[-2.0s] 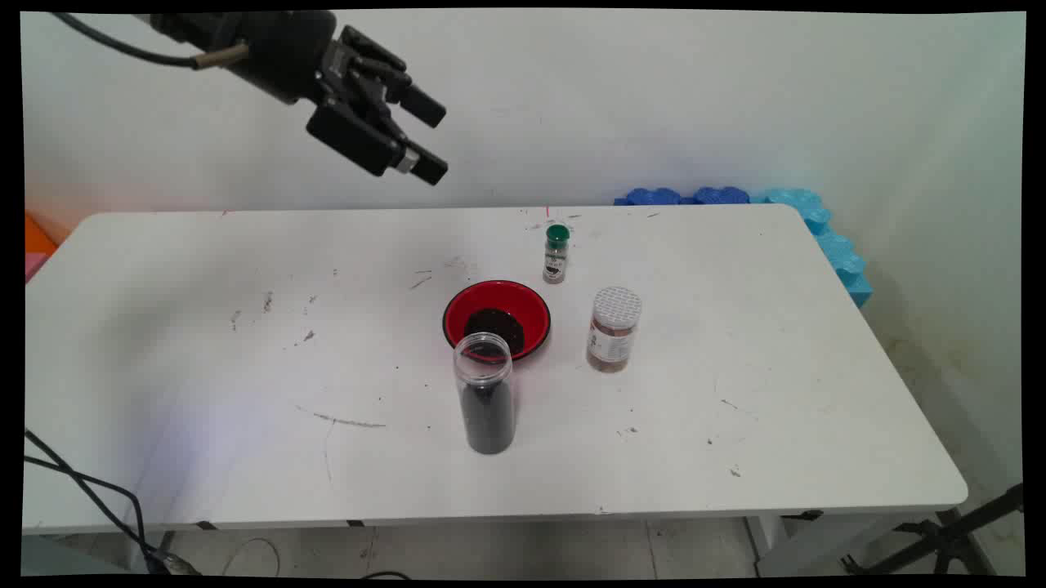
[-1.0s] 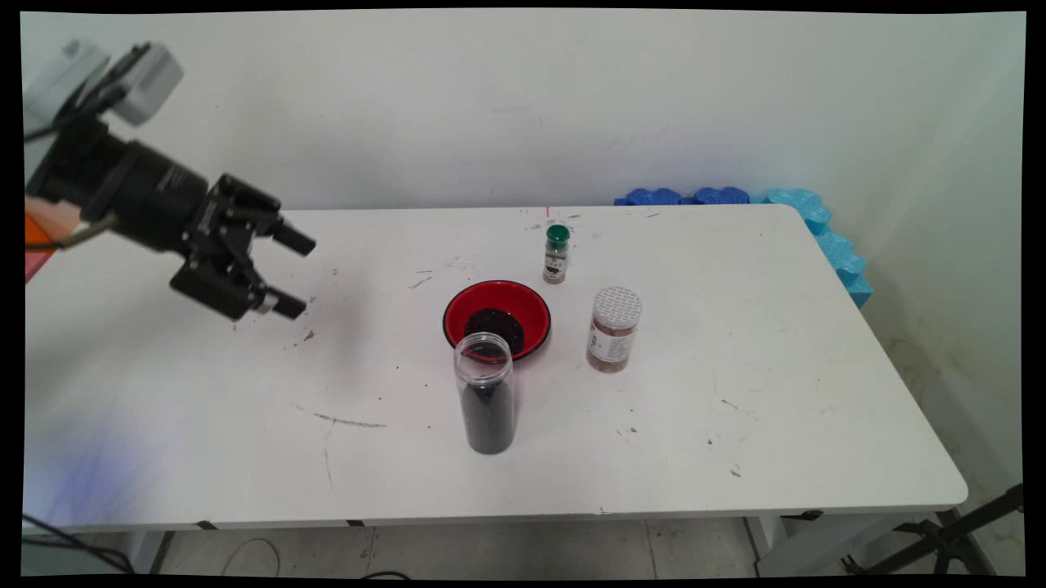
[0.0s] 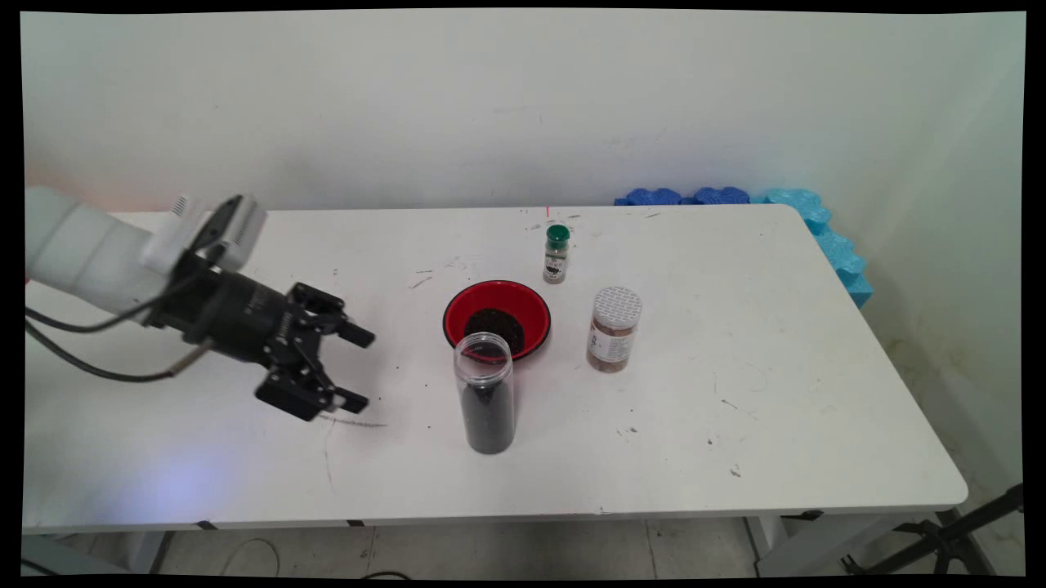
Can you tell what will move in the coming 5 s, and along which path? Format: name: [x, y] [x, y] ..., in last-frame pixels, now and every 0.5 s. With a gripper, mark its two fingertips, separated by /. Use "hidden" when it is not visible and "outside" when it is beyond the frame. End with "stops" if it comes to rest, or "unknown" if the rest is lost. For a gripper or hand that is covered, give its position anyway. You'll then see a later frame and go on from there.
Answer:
tall clear jar of dark granules: [485, 394] [485, 394] [485, 394] [485, 394] [487, 393] [487, 389] [480, 378] [471, 358] [469, 336] [478, 325] [479, 319]
black two-finger gripper: [364, 405]/[371, 340] [405, 408]/[409, 345] [446, 412]/[447, 351] [472, 413]/[471, 353] [488, 409]/[484, 354] [494, 401]/[491, 357] [487, 391]/[485, 346] [478, 366]/[478, 325] [479, 335]/[477, 303] [490, 316]/[486, 299] [494, 301]/[489, 299]

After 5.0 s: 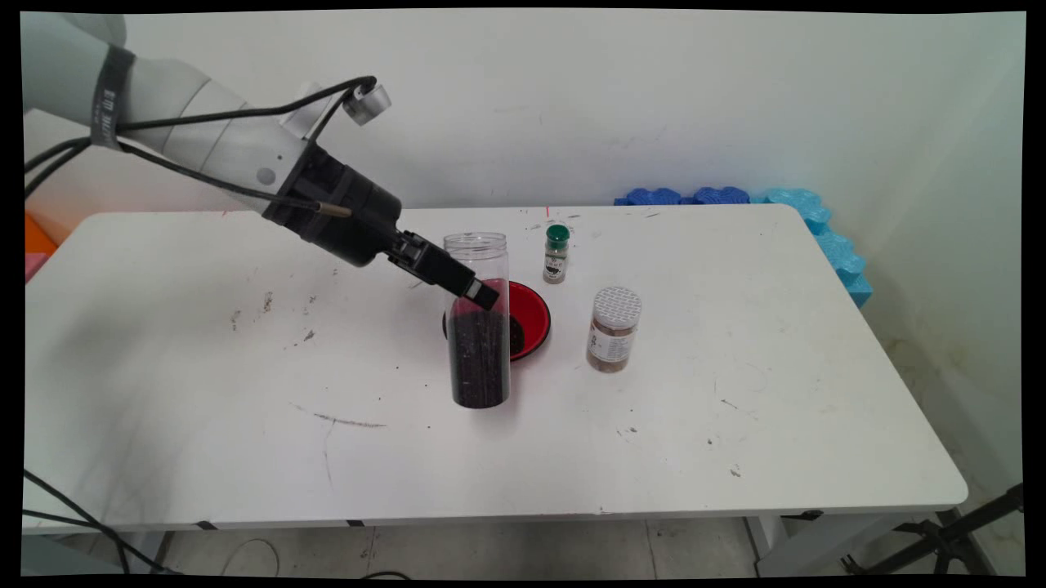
tall clear jar of dark granules: [479, 319] [486, 318] [495, 309] [502, 309] [508, 307] [515, 306] [521, 304] [531, 297] [540, 290] [548, 282] [555, 276]
black two-finger gripper: [494, 301]/[489, 299] [500, 287]/[485, 303] [505, 268]/[478, 303] [507, 258]/[476, 304] [510, 260]/[477, 307] [513, 261]/[483, 310] [515, 263]/[487, 312] [520, 259]/[495, 311] [527, 254]/[507, 307] [534, 250]/[517, 302] [539, 247]/[524, 299]

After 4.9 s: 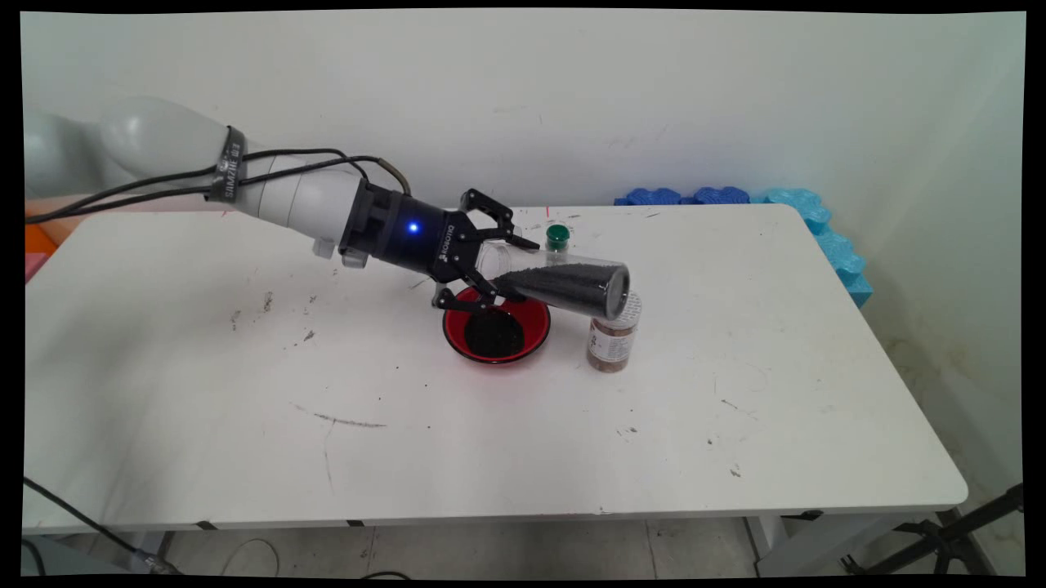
black two-finger gripper: [538, 248]/[521, 301] [541, 243]/[530, 295] [544, 240]/[534, 292] [545, 238]/[538, 290] [546, 237]/[541, 287] [546, 237]/[541, 287] [546, 238]/[541, 287] [545, 240]/[534, 290] [545, 241]/[527, 290] [548, 237]/[519, 283] [550, 241]/[522, 278]

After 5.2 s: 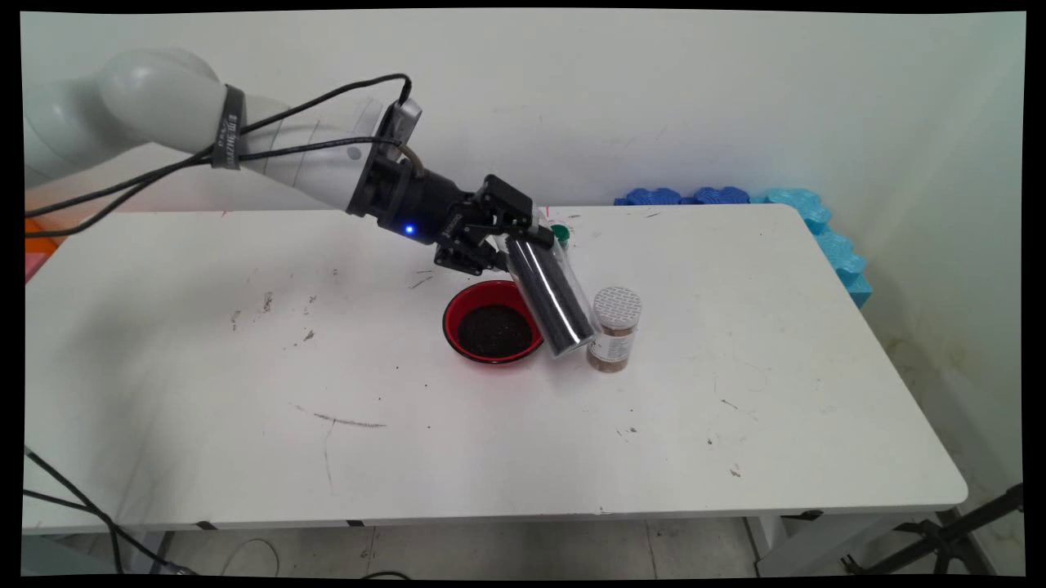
tall clear jar of dark granules: [544, 284] [538, 287] [534, 283] [541, 272] [550, 262] [552, 258] [545, 266] [528, 289] [501, 321] [474, 352] [455, 365]
black two-finger gripper: [551, 242]/[523, 276] [550, 258]/[532, 273] [549, 269]/[543, 261] [554, 269]/[551, 243] [561, 266]/[558, 228] [562, 268]/[560, 219] [554, 279]/[552, 225] [536, 304]/[535, 249] [509, 337]/[507, 287] [482, 368]/[480, 322] [463, 379]/[460, 334]

